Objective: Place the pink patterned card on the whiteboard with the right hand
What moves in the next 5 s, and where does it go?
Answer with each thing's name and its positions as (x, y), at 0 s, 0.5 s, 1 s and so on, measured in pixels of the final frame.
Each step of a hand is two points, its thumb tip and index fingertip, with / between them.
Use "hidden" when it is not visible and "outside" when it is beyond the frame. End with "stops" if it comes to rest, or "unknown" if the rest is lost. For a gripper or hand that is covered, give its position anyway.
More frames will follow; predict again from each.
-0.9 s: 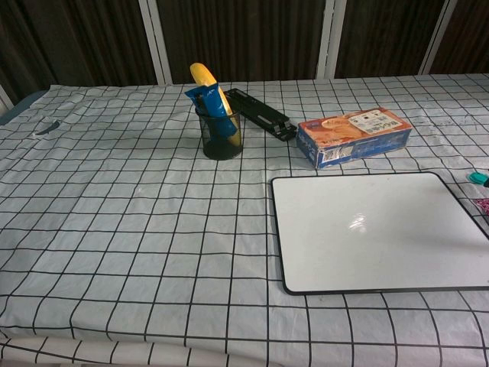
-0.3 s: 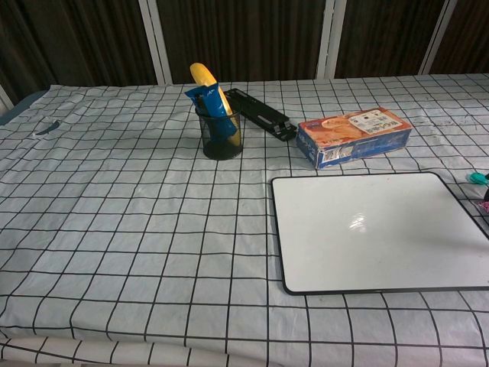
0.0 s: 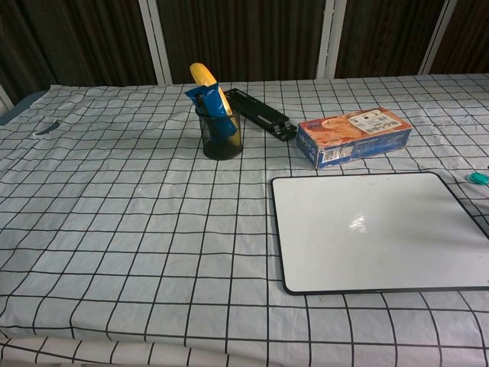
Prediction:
pink patterned card: hidden (470, 185) (406, 209) (393, 214) stops
teal round magnet: (478, 178) hidden hidden (478, 178) (478, 178) (478, 178) (473, 177) (447, 173) (415, 186) (389, 212) (388, 215)
right robot hand: outside (476, 207)/(439, 167) (442, 222)/(397, 171) (471, 183)/(443, 147) (480, 186)/(463, 161) (485, 189)/(473, 169) (478, 185)/(469, 171) (452, 180)/(441, 165) (419, 194)/(407, 178) (400, 213)/(382, 193) (409, 206)/(384, 180)

